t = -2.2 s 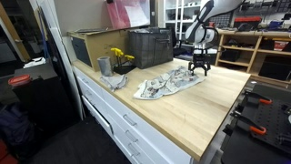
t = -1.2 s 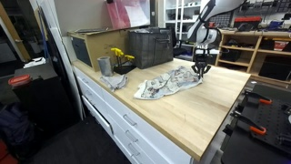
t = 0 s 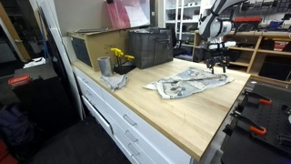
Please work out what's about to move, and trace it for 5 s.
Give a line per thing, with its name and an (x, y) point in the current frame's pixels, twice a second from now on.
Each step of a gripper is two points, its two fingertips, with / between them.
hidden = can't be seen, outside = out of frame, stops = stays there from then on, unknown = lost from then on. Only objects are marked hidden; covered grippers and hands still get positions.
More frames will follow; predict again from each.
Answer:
patterned towel: (189, 82) (189, 82) (189, 82) (189, 82) (189, 82) (189, 82) (189, 82) (189, 82) (189, 83) (188, 85) (187, 89)
gripper: (225, 73)/(214, 74) (204, 73)/(192, 76) (185, 77)/(176, 82) (181, 78)/(173, 82) (173, 78)/(164, 82) (167, 86)/(157, 91) (167, 90)/(158, 95) (170, 95)/(161, 101) (166, 97)/(162, 99) (166, 104)/(166, 104) (173, 108)/(172, 110)

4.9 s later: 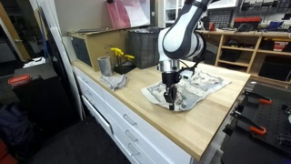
patterned towel: (187, 88) (186, 89) (186, 89) (186, 89) (186, 89) (183, 89) (179, 89) stops
gripper: (172, 109)/(172, 110) (170, 98)/(166, 101) (160, 84)/(152, 88) (155, 88)/(146, 93) (150, 89)/(147, 92) (143, 87)/(142, 87) (136, 81)/(133, 83) (144, 75)/(135, 79) (154, 75)/(144, 78) (152, 75)/(142, 79) (163, 59)/(154, 64)

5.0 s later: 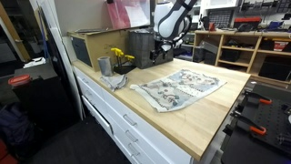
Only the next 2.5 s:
gripper: (163, 59)/(154, 64) (179, 50)/(171, 55) (190, 49)/(182, 53) (197, 46)/(189, 51) (199, 41)/(191, 45) (198, 33)/(189, 37)

